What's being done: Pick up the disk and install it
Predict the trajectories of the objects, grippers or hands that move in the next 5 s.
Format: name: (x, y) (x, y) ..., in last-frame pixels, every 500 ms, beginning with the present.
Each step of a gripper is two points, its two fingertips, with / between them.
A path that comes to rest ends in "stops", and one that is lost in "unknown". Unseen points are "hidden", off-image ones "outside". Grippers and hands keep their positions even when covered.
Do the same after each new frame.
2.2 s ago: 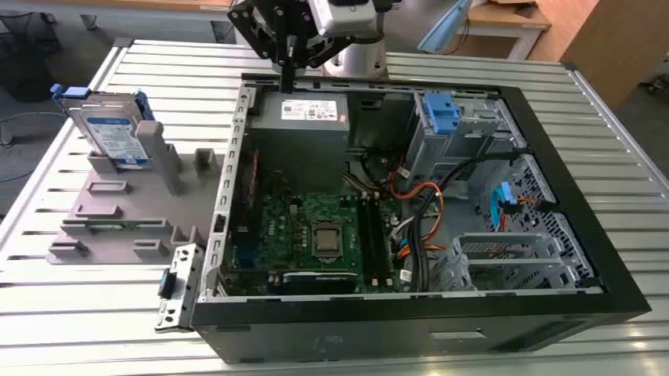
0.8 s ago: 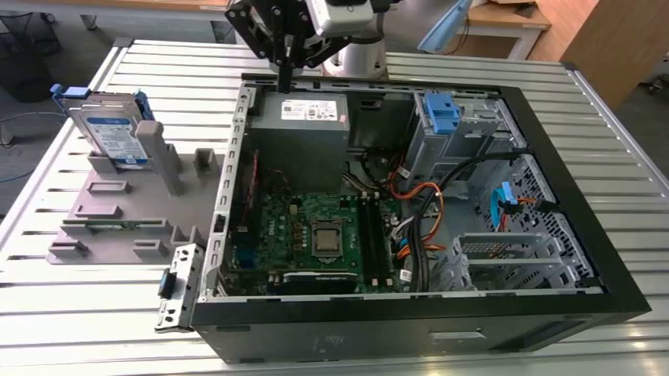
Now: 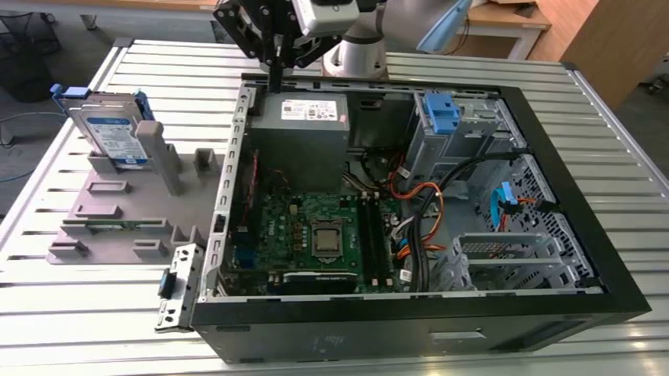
gripper: (279, 89)/(279, 89) (279, 89)/(278, 89) (277, 89)/(277, 89) (275, 89)/(275, 89) (273, 89)/(272, 89) (270, 89)/(270, 89) (268, 89)/(268, 89) (267, 89)/(267, 89) stops

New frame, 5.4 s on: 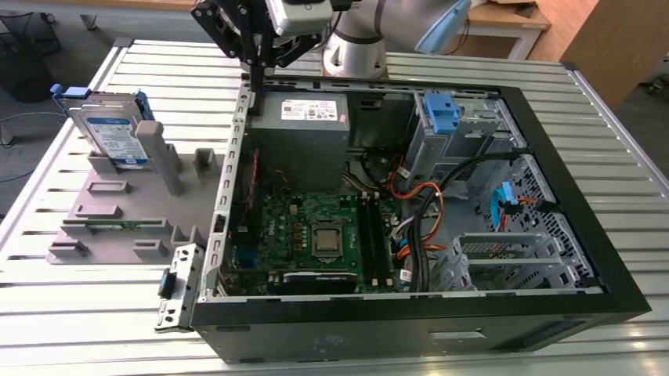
gripper: (262, 88)/(261, 88) (261, 88)/(261, 88) (260, 88)/(260, 88) (259, 88)/(259, 88) (257, 88)/(257, 88) (255, 88)/(254, 88) (253, 88)/(252, 88) (251, 88)/(250, 88) stops

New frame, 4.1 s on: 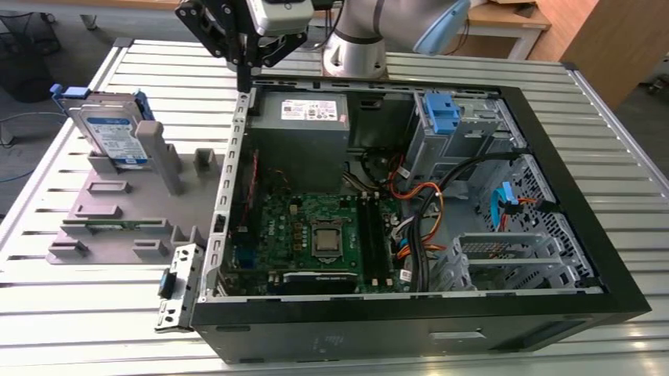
gripper: (250, 88)/(249, 88) (249, 88)/(249, 88) (246, 88)/(246, 88) (241, 88)/(241, 88) (237, 88)/(236, 88) (230, 88)/(230, 88) (223, 88)/(222, 88) (216, 89)/(216, 89) (211, 89)/(210, 89) stops

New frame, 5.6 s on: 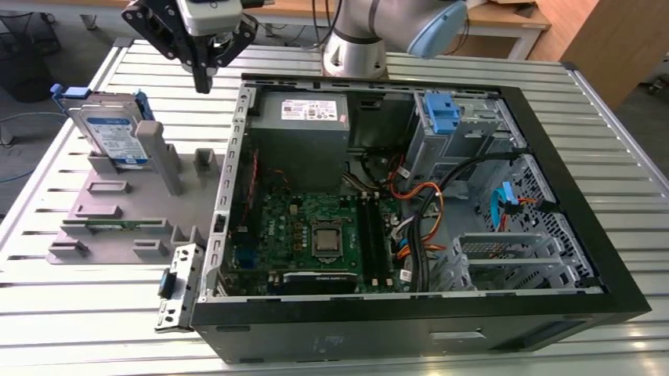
gripper: (209, 89)/(209, 89) (207, 89)/(206, 89) (202, 89)/(202, 89) (202, 89)/(201, 89) (201, 88)/(201, 88) (201, 86)/(200, 86) (200, 86)/(199, 86) (198, 86)/(197, 86) (195, 86)/(194, 86) (191, 85)/(190, 85) (186, 85)/(186, 85)

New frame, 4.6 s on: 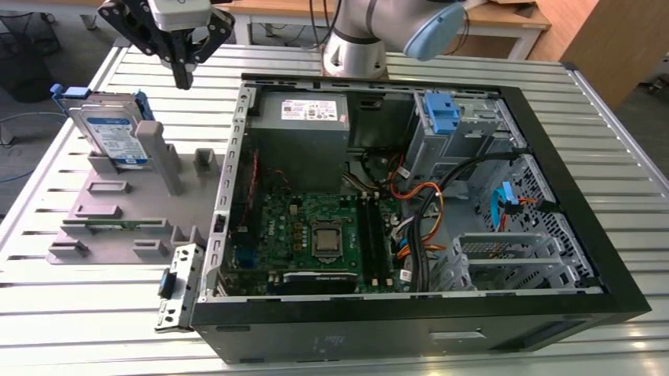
gripper: (190, 85)/(190, 85) (185, 84)/(185, 84) (180, 84)/(179, 84) (174, 83)/(173, 83) (166, 83)/(166, 83) (158, 82)/(157, 82) (149, 82)/(148, 81) (139, 81)/(139, 81) (130, 80)/(129, 80) (121, 80)/(121, 80) (114, 80)/(113, 80)

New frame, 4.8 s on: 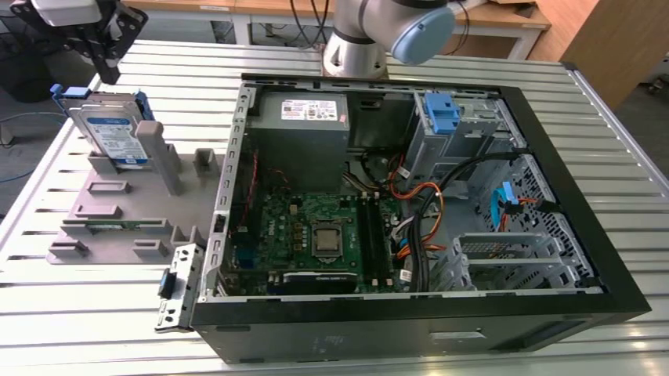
gripper: (117, 80)/(116, 80) (109, 80)/(108, 80) (99, 80)/(99, 80) (89, 80)/(89, 80) (80, 80)/(79, 80) (71, 80)/(70, 80) (62, 81)/(61, 80) (57, 81)/(56, 81) (58, 80)/(58, 80) (62, 80)/(62, 80) (64, 79)/(63, 79)

